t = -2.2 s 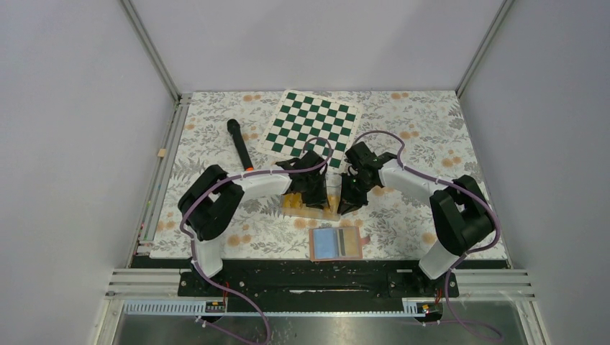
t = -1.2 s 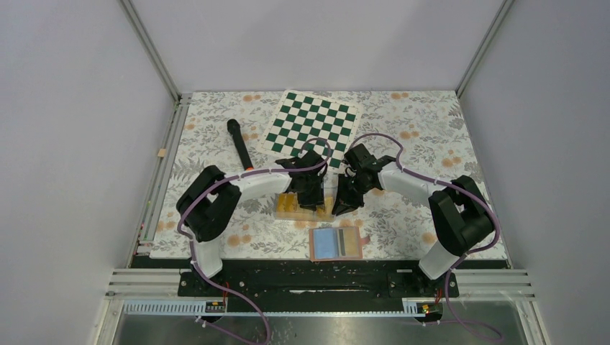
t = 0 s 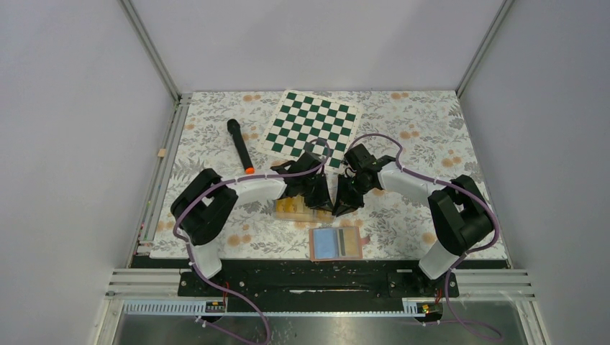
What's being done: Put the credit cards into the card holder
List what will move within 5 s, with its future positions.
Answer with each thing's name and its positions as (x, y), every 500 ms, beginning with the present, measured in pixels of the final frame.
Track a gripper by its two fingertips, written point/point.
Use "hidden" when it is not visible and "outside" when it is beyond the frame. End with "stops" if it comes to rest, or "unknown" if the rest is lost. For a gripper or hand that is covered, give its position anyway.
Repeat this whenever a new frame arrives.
robot's left gripper: (332, 209)/(334, 209) (293, 197)/(304, 195) (278, 209)/(292, 207) (302, 210)/(313, 209) (295, 209)/(307, 208) (317, 213)/(328, 211) (317, 213)/(319, 212) (317, 212)/(318, 212) (316, 213)/(319, 213) (316, 213)/(317, 213) (325, 208)/(326, 208)

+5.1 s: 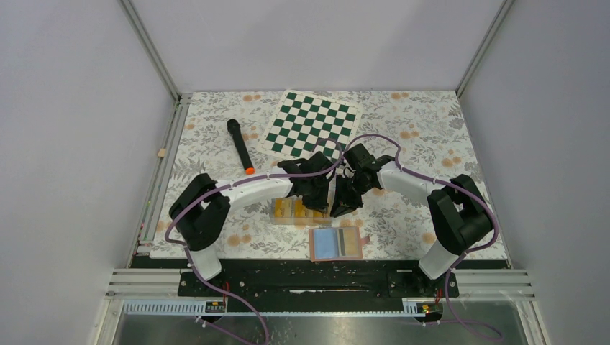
gold credit card: (320, 209) (321, 205) (311, 195) (317, 207) (321, 212) (336, 225) (345, 233) (343, 235) (343, 238) (344, 237) (345, 230)
robot's left gripper: (324, 211)/(327, 211) (322, 208)/(323, 208) (308, 201)/(308, 201) (316, 215)/(317, 215) (314, 217)/(318, 215) (300, 238)/(310, 234) (299, 249)/(305, 247) (308, 251)/(309, 250) (312, 251)/(313, 251) stops
robot's right gripper: (331, 215)/(333, 216) (326, 210)/(336, 213) (327, 205)/(341, 207) (320, 211)/(324, 214) (320, 213)/(320, 213) (338, 230)/(338, 230) (347, 237)/(347, 237) (342, 235)/(342, 235) (340, 243)/(340, 243) (343, 237)/(343, 237) (347, 233)/(347, 233)

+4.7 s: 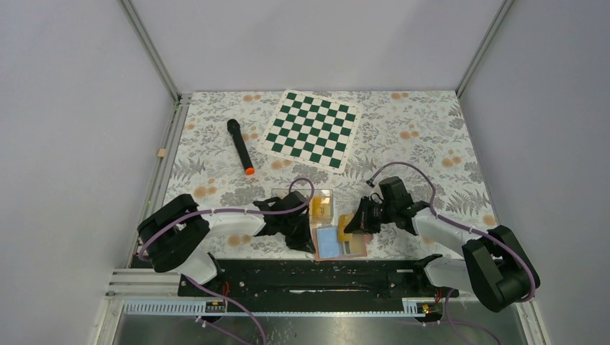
gold credit card: (345, 228) (345, 232) (345, 237) (345, 241) (346, 242) (347, 242) (346, 242) (342, 243) stops
robot's left gripper: (314, 250)/(315, 250) (315, 251)/(316, 251) (316, 252)/(317, 252) (316, 252)/(317, 251) (317, 251)/(317, 251) (318, 250)/(319, 250) (321, 249)/(321, 249) (320, 249)/(321, 249) (308, 227)/(323, 228) (307, 196)/(315, 193) (312, 205)/(316, 204)
robot's right gripper: (345, 231)/(345, 231) (345, 235)/(345, 235) (343, 241)/(343, 241) (343, 246)/(343, 246) (340, 243)/(343, 245) (339, 242)/(350, 245) (337, 244)/(349, 245) (327, 243)/(338, 246) (330, 238)/(348, 239) (329, 206)/(343, 209) (330, 211)/(336, 212)

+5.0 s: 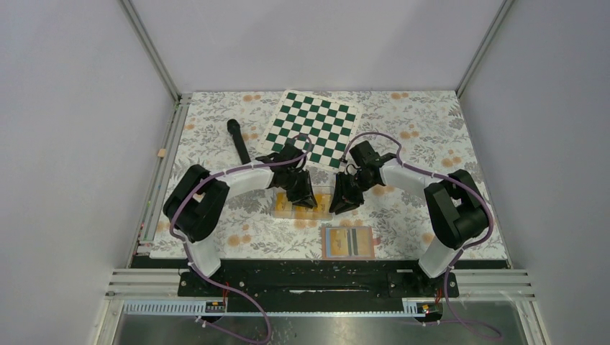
robot's left gripper: (312, 206)/(316, 205) (315, 207)/(320, 206) (315, 208)/(317, 208) (317, 207)/(318, 207) (322, 205)/(323, 205) (312, 210)/(315, 210) (314, 211)/(317, 211) (316, 208)/(317, 208) (324, 205)/(325, 205) stops

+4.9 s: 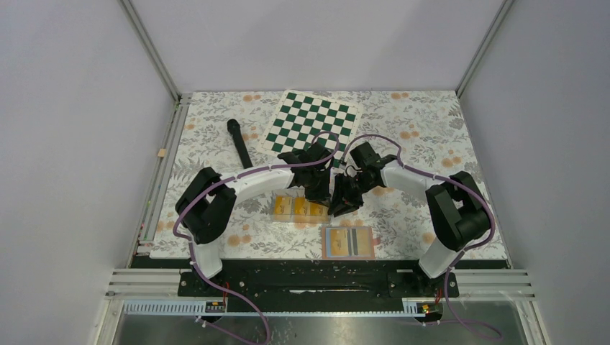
open pink card holder: (348, 242) (348, 242) (349, 243) (349, 243) (349, 243) (350, 243) (342, 243) (337, 243) stops
gold credit card: (338, 242) (339, 243) (339, 244) (339, 244) (339, 244) (340, 244) (333, 243) (328, 243) stops
gold credit card: (318, 207) (321, 208) (323, 208) (324, 204) (314, 199) (317, 229) (327, 222) (329, 222) (330, 227) (333, 231) (336, 235)
robot's left gripper: (329, 205)/(330, 205) (320, 210)/(322, 209) (327, 210)/(328, 210) (324, 203)/(324, 203) (311, 199)/(311, 199) (313, 231)/(313, 230) (327, 230)/(328, 230) (329, 216)/(330, 216) (326, 230)/(327, 230) (330, 232)/(331, 232) (334, 234)/(334, 234)
robot's right gripper: (328, 213)/(333, 215) (328, 210)/(334, 211) (329, 206)/(337, 208) (332, 200)/(343, 202) (354, 210)/(371, 217) (364, 238)/(381, 245) (355, 240)/(371, 248) (350, 242)/(366, 249) stops

